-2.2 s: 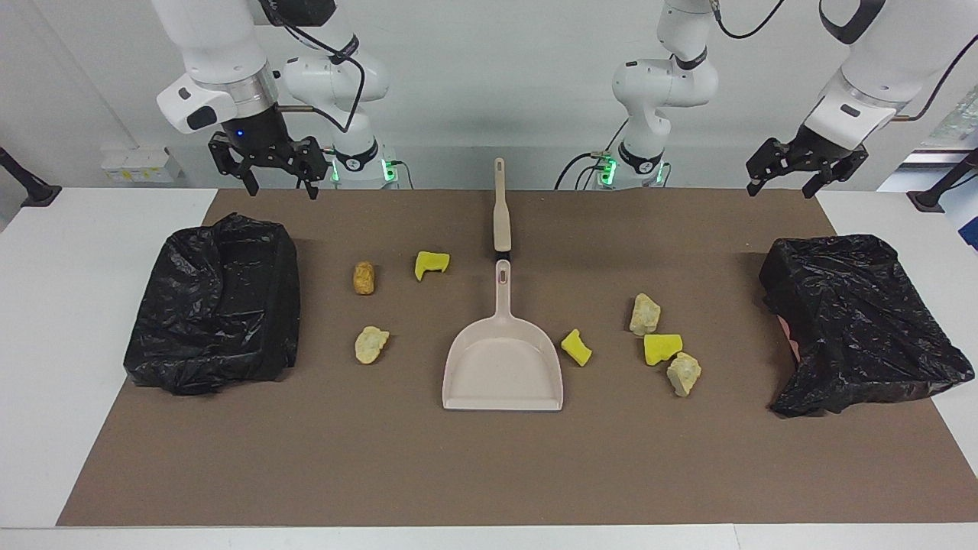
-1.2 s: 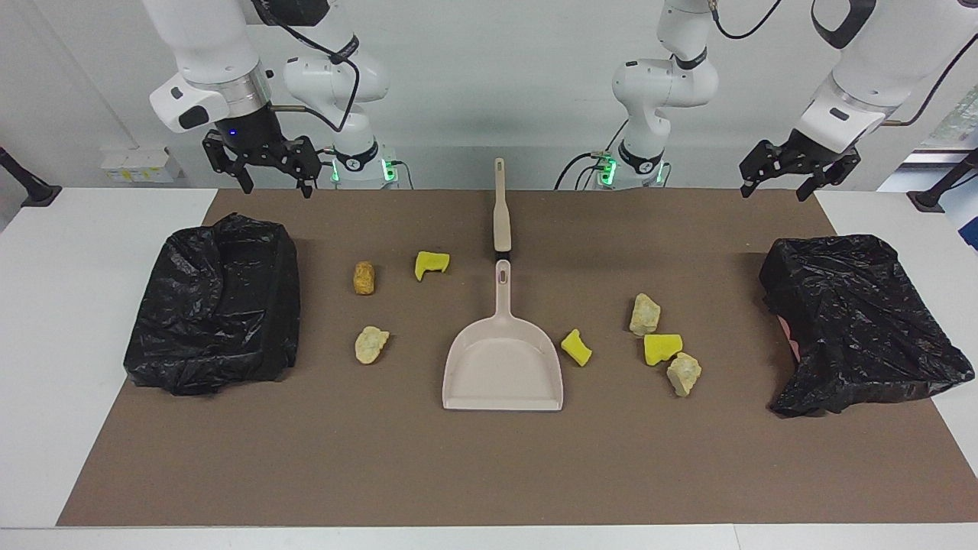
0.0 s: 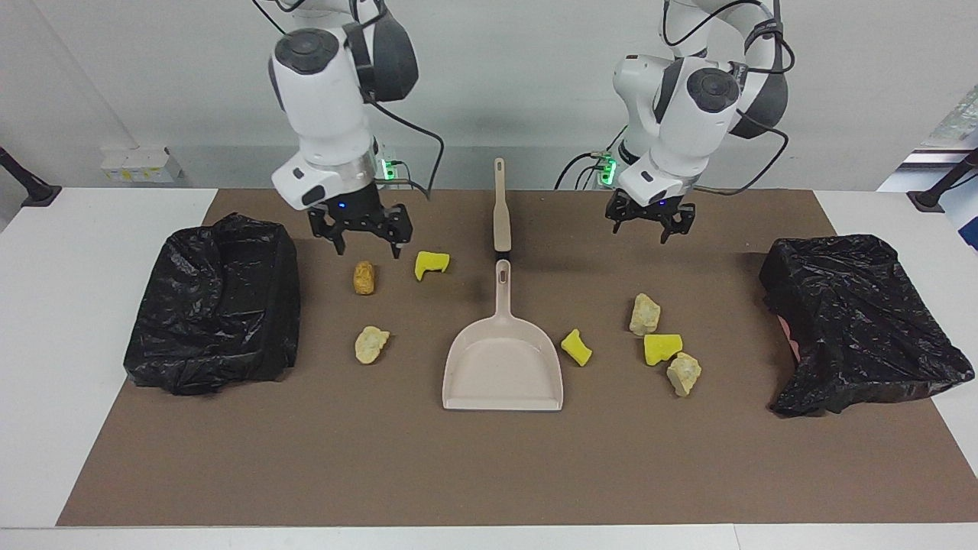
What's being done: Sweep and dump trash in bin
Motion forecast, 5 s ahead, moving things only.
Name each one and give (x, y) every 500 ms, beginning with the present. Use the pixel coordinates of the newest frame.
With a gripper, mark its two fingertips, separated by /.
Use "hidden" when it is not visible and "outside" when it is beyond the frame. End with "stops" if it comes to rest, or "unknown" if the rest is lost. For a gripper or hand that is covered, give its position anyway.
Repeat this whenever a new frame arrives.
beige dustpan: (503, 350) (503, 350) (503, 350) (501, 350) (504, 352) (512, 356) (499, 349) (476, 330) (484, 323) (490, 325) (495, 326)
beige hand brush: (501, 211) (501, 211) hidden hidden hidden hidden hidden (494, 214) (501, 215) (546, 232) (611, 260)
robot's left gripper: (621, 230)/(665, 239) (578, 223)/(616, 235) (517, 192)/(552, 202) (488, 183)/(522, 192) (487, 186)/(519, 195) (492, 189)/(512, 196) (491, 188)/(514, 196) (499, 190)/(508, 193) (518, 188)/(528, 190) (564, 207)/(575, 208) (641, 243)/(653, 244)
robot's right gripper: (331, 246)/(382, 250) (429, 286)/(475, 289) (481, 294)/(522, 298) (488, 296)/(511, 299) (493, 297)/(507, 297) (453, 315)/(467, 308) (424, 325)/(432, 313) (416, 328)/(417, 315) (435, 321)/(435, 309) (435, 323)/(437, 310) (443, 320)/(445, 308)

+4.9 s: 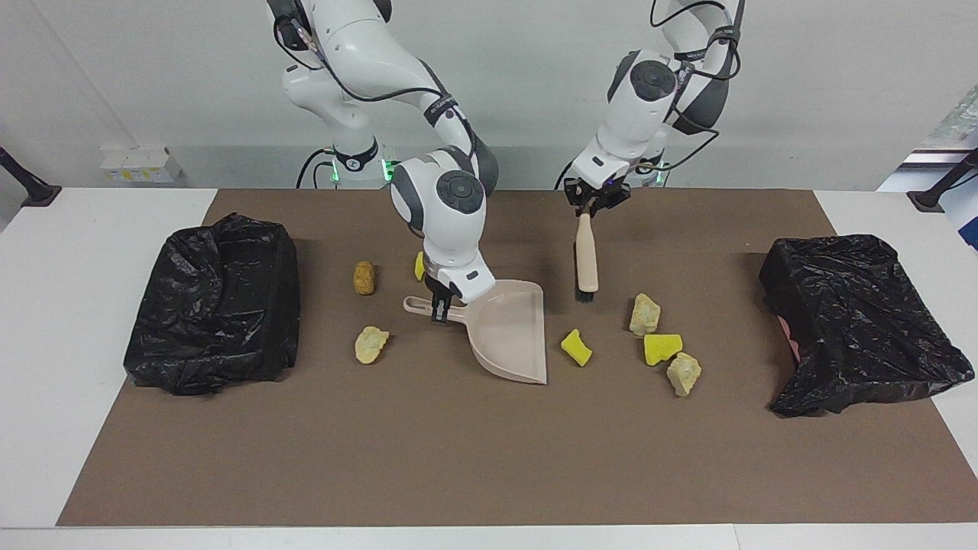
beige dustpan: (494, 327) (501, 324) (504, 324) (507, 322) (507, 324) (507, 324) (508, 323) (513, 319) (513, 318) (513, 318) (503, 325)
beige hand brush: (585, 247) (689, 296) (724, 327) (661, 330) (543, 298) (559, 293) (631, 279) (633, 280) (579, 280) (537, 276) (582, 280)
small yellow sponge piece: (576, 347) (576, 347) (576, 347) (576, 347) (498, 335) (500, 336) (501, 336) (505, 333) (506, 333) (505, 336) (500, 340)
yellow sponge chunk: (662, 348) (662, 348) (662, 348) (627, 336) (514, 299) (510, 304) (511, 304) (512, 301) (508, 304) (502, 310) (502, 310)
pale bread piece: (643, 315) (643, 315) (643, 315) (640, 312) (627, 306) (627, 306) (627, 306) (607, 311) (565, 317) (522, 320) (529, 328)
pale bread piece: (683, 373) (683, 373) (683, 373) (635, 370) (529, 356) (530, 356) (532, 355) (536, 350) (536, 348) (535, 349) (525, 357)
robot's left gripper: (620, 234)/(632, 235) (704, 275)/(716, 276) (692, 298)/(704, 299) (610, 288)/(621, 290) (539, 263)/(550, 266) (574, 254)/(585, 256) (643, 249)/(654, 248) (628, 251)/(638, 250) (557, 252)/(567, 252) (526, 245)/(537, 246) (573, 251)/(583, 251)

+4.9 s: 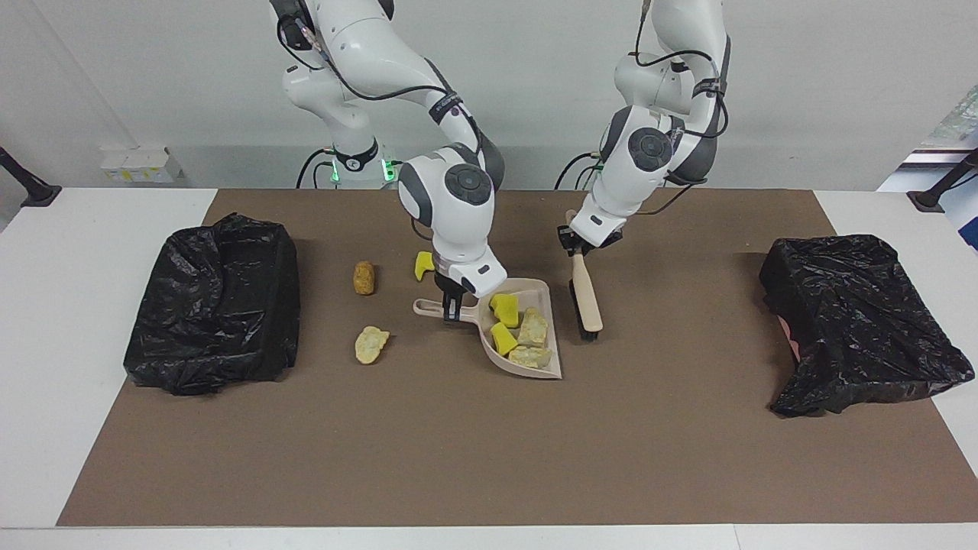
beige dustpan: (506, 324) (470, 332) (375, 314) (230, 286) (192, 267) (174, 263) (174, 258) (160, 236) (148, 217) (179, 225) (294, 275)
beige hand brush: (582, 283) (572, 258) (538, 227) (531, 225) stops
small yellow sponge piece: (503, 339) (465, 345) (367, 329) (216, 301) (186, 283) (182, 278) (208, 274) (223, 265) (216, 267) (211, 268) (209, 272)
yellow sponge chunk: (504, 309) (475, 314) (383, 296) (238, 269) (204, 252) (194, 248) (231, 254) (239, 254) (239, 252) (238, 252) hidden
pale bread piece: (532, 327) (500, 335) (405, 316) (255, 286) (225, 267) (225, 264) (255, 271) (260, 272) (260, 272) (260, 272) hidden
pale bread piece: (529, 356) (491, 366) (392, 351) (240, 320) (214, 300) (211, 295) (233, 296) stops
robot's left gripper: (571, 253)/(581, 253) (559, 226)/(570, 226) (523, 197)/(533, 197) (516, 204)/(533, 203) (541, 237)/(573, 228) (606, 264)/(643, 258) (696, 275)/(741, 277) (768, 259)/(812, 259) (775, 238)/(818, 234) (764, 219)/(810, 215) (768, 207)/(814, 204)
robot's right gripper: (448, 324)/(449, 311) (409, 324)/(413, 311) (291, 309)/(297, 295) (146, 284)/(154, 271) (99, 266)/(103, 252) (100, 262)/(101, 248) (108, 247)/(109, 232) (96, 215)/(99, 199) (74, 177)/(79, 161) (133, 196)/(140, 183) (258, 230)/(270, 220)

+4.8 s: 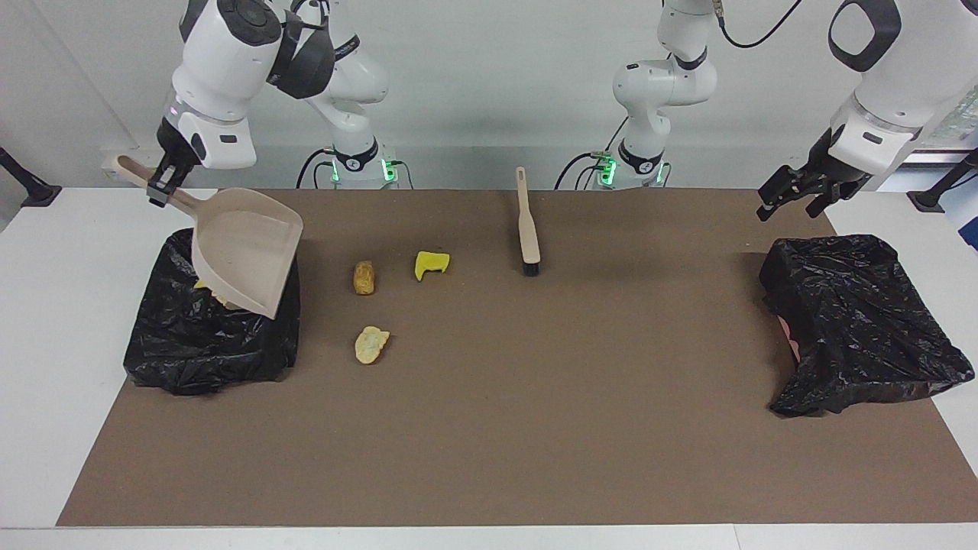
beige dustpan: (231, 243) (391, 324) (449, 348) (531, 370) (555, 365) stops
robot's left gripper: (766, 212)/(812, 208) (768, 200)/(816, 198) (761, 196)/(811, 196) (754, 195)/(804, 195) (751, 194)/(801, 194) (745, 193)/(796, 194) (735, 201)/(786, 202) (696, 243)/(747, 248) (626, 283)/(673, 287) (552, 304)/(597, 305) (524, 307)/(565, 307)
robot's right gripper: (208, 212)/(220, 201) (325, 263)/(340, 255) (439, 293)/(455, 291) (515, 311)/(530, 311) (539, 308)/(554, 308) (534, 310)/(554, 310) (520, 288)/(564, 289) (508, 229)/(549, 228) (509, 202)/(546, 201) (505, 193)/(540, 192) (515, 193)/(534, 193)

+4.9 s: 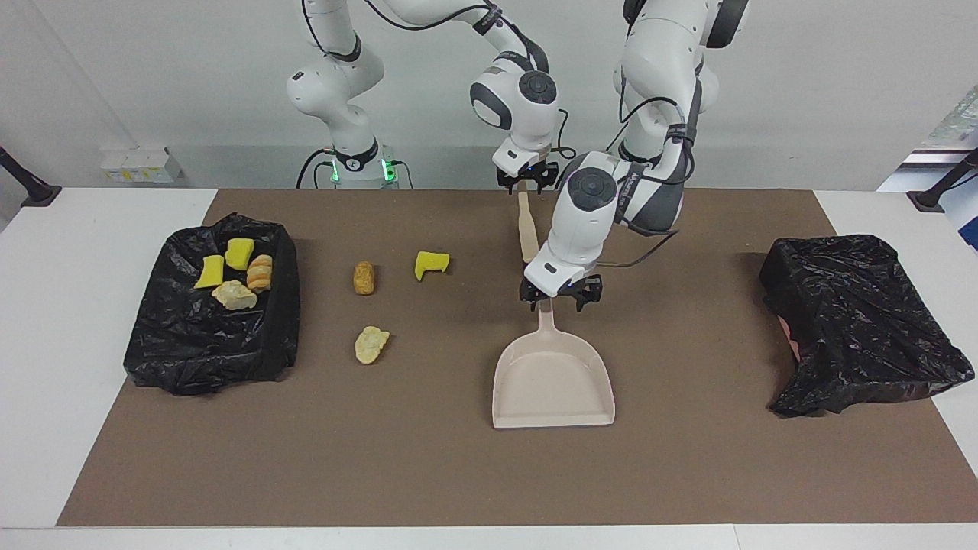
beige dustpan: (552, 365) (552, 365) (553, 365) (571, 372) (586, 369) (589, 353) (577, 328) (553, 303) (549, 296) stops
beige hand brush: (526, 225) (529, 225) (510, 228) (447, 236) (384, 244) (352, 249) (369, 244) (408, 247) (437, 258) (462, 261) (489, 262)
golden brown nugget: (364, 278) (364, 278) (364, 278) (364, 278) (364, 278) (364, 278) (375, 278) (416, 280) (444, 288) (471, 293) (513, 298)
notched yellow sponge piece: (431, 264) (431, 264) (431, 264) (431, 264) (431, 264) (431, 264) (432, 264) (441, 262) (463, 260) (481, 262) (508, 260)
robot's left gripper: (527, 307)/(568, 308) (529, 311)/(566, 311) (540, 314)/(555, 314) (563, 320)/(577, 320) (626, 327)/(640, 335) (647, 327)/(652, 341) (623, 308)/(626, 321) (602, 286)/(605, 299) (595, 278)/(598, 289) stops
robot's right gripper: (513, 193)/(536, 192) (523, 192)/(533, 192) (504, 195)/(515, 196) (436, 199)/(446, 203) (386, 214)/(396, 220) (364, 208)/(374, 212) (385, 204)/(395, 207) (424, 207)/(433, 210) (456, 225)/(466, 228) (491, 226)/(501, 228) (512, 222)/(522, 223)

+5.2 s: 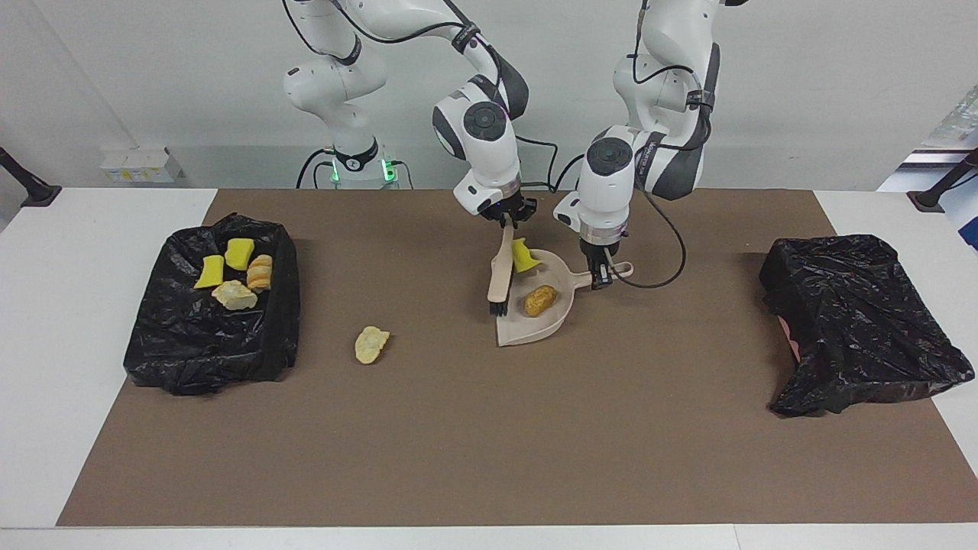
beige dustpan: (547, 293) (552, 299) (559, 318) (552, 322) (532, 313) (521, 306) (538, 312) (556, 319) (612, 321) (693, 313) (744, 302)
beige hand brush: (503, 261) (480, 275) (392, 320) (334, 340) (338, 342) (398, 327) (436, 297) (474, 267) (486, 231) (494, 210) (494, 212)
golden brown nugget: (539, 301) (547, 306) (559, 322) (550, 327) (531, 319) (523, 310) (539, 317) (556, 324) (612, 328) (691, 321) (743, 312)
notched yellow sponge piece: (524, 257) (524, 267) (530, 286) (518, 289) (500, 280) (491, 275) (514, 280) (539, 286) (592, 284) (670, 275) (723, 266)
pale bread piece: (370, 344) (370, 344) (370, 344) (370, 344) (370, 344) (418, 329) (472, 321) (526, 313) (578, 313) (654, 304) (704, 293)
robot's left gripper: (593, 277)/(596, 289) (600, 281)/(604, 292) (611, 293)/(616, 305) (602, 295)/(608, 307) (571, 280)/(576, 291) (572, 273)/(578, 284) (579, 278)/(584, 289) (606, 291)/(613, 303) (665, 295)/(672, 308) (758, 290)/(766, 304) (840, 272)/(849, 286)
robot's right gripper: (503, 226)/(513, 227) (472, 242)/(483, 242) (386, 275)/(398, 275) (329, 294)/(341, 294) (349, 291)/(361, 291) (419, 271)/(430, 268) (463, 245)/(474, 242) (459, 225)/(470, 223) (478, 193)/(488, 193) (490, 178)/(500, 178) (482, 181)/(499, 181)

